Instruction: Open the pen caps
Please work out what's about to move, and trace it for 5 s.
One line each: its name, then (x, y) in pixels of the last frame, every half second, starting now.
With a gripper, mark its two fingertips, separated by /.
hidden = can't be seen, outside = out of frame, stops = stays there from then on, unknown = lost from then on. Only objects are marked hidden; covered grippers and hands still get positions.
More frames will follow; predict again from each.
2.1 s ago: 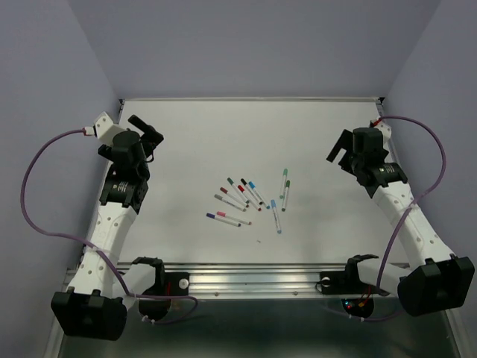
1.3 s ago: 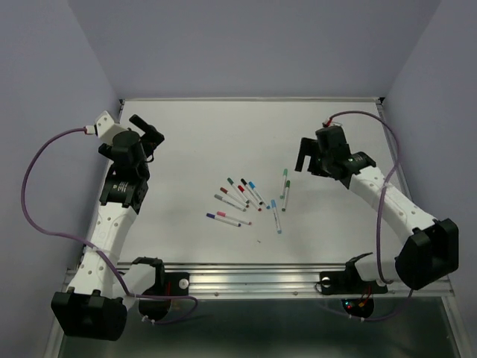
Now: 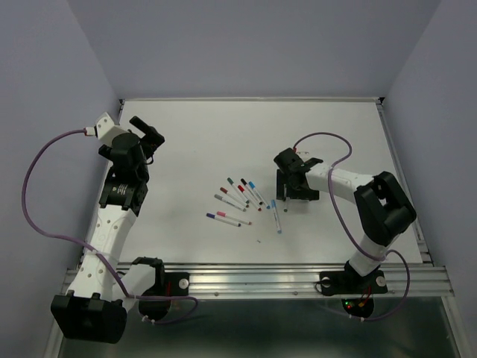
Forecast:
white pen body with dark green end: (287, 197) (287, 197) (289, 197) (285, 192) (267, 176) (257, 171) (254, 170) (252, 168) (251, 167) (245, 191) (232, 238)
dark green pen cap: hidden hidden hidden hidden (262, 161) (251, 156) (248, 155) (247, 154) hidden hidden hidden
robot's left gripper: (132, 145)/(152, 128) (131, 145)/(151, 128) (131, 145)/(151, 128) (164, 137)/(184, 126) (232, 148)/(247, 148) (244, 151)/(256, 150) (249, 150)/(254, 149) (251, 150)/(254, 150) (250, 149)/(252, 149) (246, 154)/(248, 153) (208, 110)/(210, 109)
robot's right gripper: (284, 198)/(309, 198) (282, 195)/(298, 195) (288, 196)/(288, 196) (287, 192)/(288, 191) (262, 174)/(263, 174) (253, 170)/(253, 170) (249, 169)/(249, 169) (249, 166)/(249, 165) (248, 165)/(248, 165) (246, 174)/(246, 174) (248, 236)/(248, 236)

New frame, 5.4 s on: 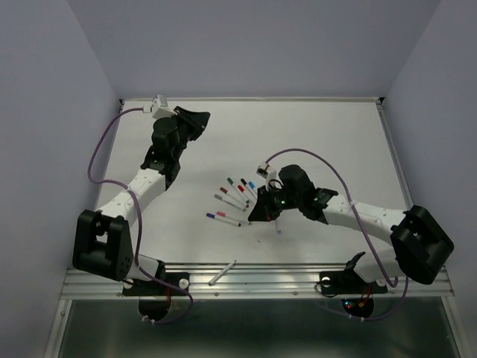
white pen body with dark green end: (223, 273) (223, 273) (223, 273) (223, 273) (223, 273) hidden hidden hidden hidden hidden (329, 198)
dark green pen cap: hidden hidden hidden (217, 158) (236, 152) (241, 150) stops
robot's left gripper: (205, 115)/(206, 113) (196, 144)/(198, 143) (197, 165)/(200, 163) (190, 169)/(206, 157) (175, 153)/(194, 139) (167, 163)/(186, 149) (164, 163)/(183, 148) (157, 161)/(176, 145) (149, 160)/(169, 143) (137, 146)/(156, 128) (138, 141)/(157, 122)
robot's right gripper: (247, 220)/(247, 220) (256, 204)/(256, 204) (262, 197)/(269, 196) (253, 209)/(268, 202) (224, 270)/(225, 246) (223, 282)/(218, 261) (223, 279)/(221, 275) (217, 263)/(214, 260) (261, 198)/(258, 196) (318, 192)/(316, 190) (331, 202)/(325, 198)

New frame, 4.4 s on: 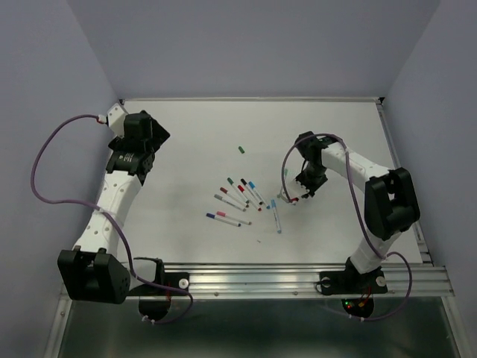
white pen body with light green end: (282, 183) (282, 183) (282, 183) (282, 183) (282, 183) (282, 183) (282, 183) (282, 183) (283, 184) (272, 169) (258, 165)
light green pen cap: (285, 172) (285, 172) (285, 172) (285, 172) hidden hidden hidden hidden hidden (267, 154) (253, 149)
robot's left gripper: (139, 150)/(159, 132) (136, 142)/(155, 122) (142, 141)/(161, 123) (146, 136)/(166, 119) (168, 127)/(187, 118) (182, 134)/(200, 127) (175, 136)/(194, 129) (171, 140)/(190, 132) (172, 143)/(191, 134) (214, 149)/(232, 145) (238, 150)/(253, 147)
robot's right gripper: (311, 190)/(309, 188) (329, 202)/(326, 199) (336, 199)/(319, 184) (307, 125)/(313, 96) (306, 111)/(330, 114) (282, 167)/(305, 174) (271, 176)/(294, 182) (278, 184)/(290, 187) (282, 184)/(283, 184) (270, 170)/(270, 169) (255, 167)/(255, 167)

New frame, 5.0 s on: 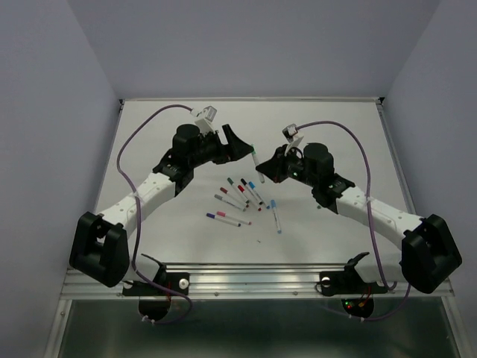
white pen body with light green end: (258, 165) (254, 168) (253, 167) (252, 166) (252, 171) (247, 222) (242, 263) (242, 263) (242, 263) (244, 261) (279, 207)
light green pen cap: (253, 149) (249, 152) (248, 152) hidden hidden hidden hidden (218, 163) stops
robot's left gripper: (237, 150)/(253, 148) (247, 149)/(257, 147) (250, 148)/(256, 147) (252, 147)/(253, 147) (249, 149)/(252, 148) (224, 105)/(227, 104) (212, 126)/(214, 124) (215, 165)/(218, 164) (212, 166)/(225, 159) (208, 167)/(226, 158) (194, 152)/(214, 141)
robot's right gripper: (256, 167)/(256, 167) (252, 170)/(252, 170) (251, 171)/(251, 171) (249, 168)/(250, 168) (250, 172)/(250, 172) (251, 237)/(251, 236) (264, 213)/(264, 213) (248, 239)/(249, 238) (235, 261)/(240, 254) (238, 257)/(238, 257) (268, 200)/(268, 200)

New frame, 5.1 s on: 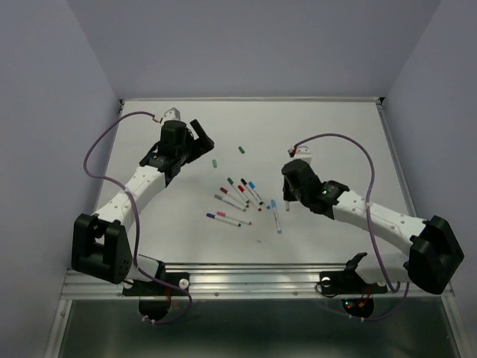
white pen body with light green end: (287, 194) (314, 196) (314, 198) (314, 198) hidden hidden hidden hidden hidden (314, 198) (314, 198)
white pen body with light blue end: (277, 217) (277, 217) (277, 217) (277, 217) (277, 217) (277, 217) (275, 206) (265, 193) (250, 183) (248, 176) (245, 174)
light blue pen cap: (273, 203) (273, 203) (273, 203) (273, 203) hidden hidden (269, 184) (261, 178) (246, 168) (243, 161) (241, 158)
robot's left gripper: (192, 153)/(212, 142) (186, 155)/(206, 144) (185, 155)/(205, 144) (183, 154)/(203, 143) (179, 154)/(199, 143) (178, 154)/(198, 143) (192, 152)/(212, 144) (232, 156)/(247, 153) (240, 156)/(253, 153) (242, 156)/(251, 154) (244, 154)/(247, 154)
robot's right gripper: (285, 189)/(285, 189) (315, 191)/(316, 192) (301, 177)/(325, 182) (271, 187)/(292, 184) (267, 217)/(289, 209) (272, 215)/(277, 214) (277, 211)/(278, 211) (256, 184)/(257, 184) (246, 179)/(247, 179) (243, 173)/(245, 172) (240, 170)/(242, 170)

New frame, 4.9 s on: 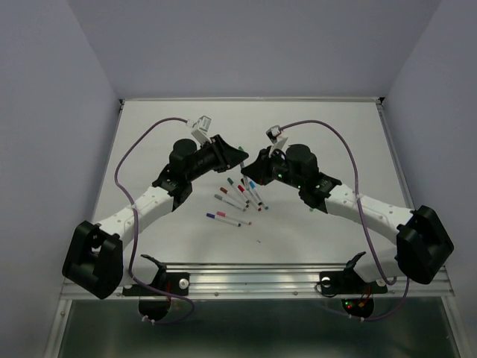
white pen body with light blue end: (245, 174) (244, 175) (235, 164) (222, 134) (228, 144) (247, 177) (274, 191) (294, 186) (301, 194) stops
light blue pen cap: (241, 158) (239, 159) (233, 157) hidden hidden hidden hidden (204, 163) (209, 165) (211, 167) (212, 168)
robot's left gripper: (243, 155)/(248, 154) (241, 155)/(244, 154) (221, 131)/(223, 129) (213, 122)/(215, 121) (227, 136)/(229, 135) (233, 145)/(235, 143) (196, 116)/(198, 114) (201, 160)/(203, 158) (207, 167)/(210, 165) (201, 174)/(214, 166) (194, 158)/(214, 146)
robot's right gripper: (241, 170)/(242, 170) (240, 172)/(241, 171) (242, 223)/(242, 223) (238, 203)/(247, 197) (225, 158)/(235, 151) (236, 171)/(238, 170) (259, 207)/(261, 206) (290, 187)/(293, 188) (299, 193)/(303, 194) (297, 188)/(310, 190) (265, 183)/(287, 179)

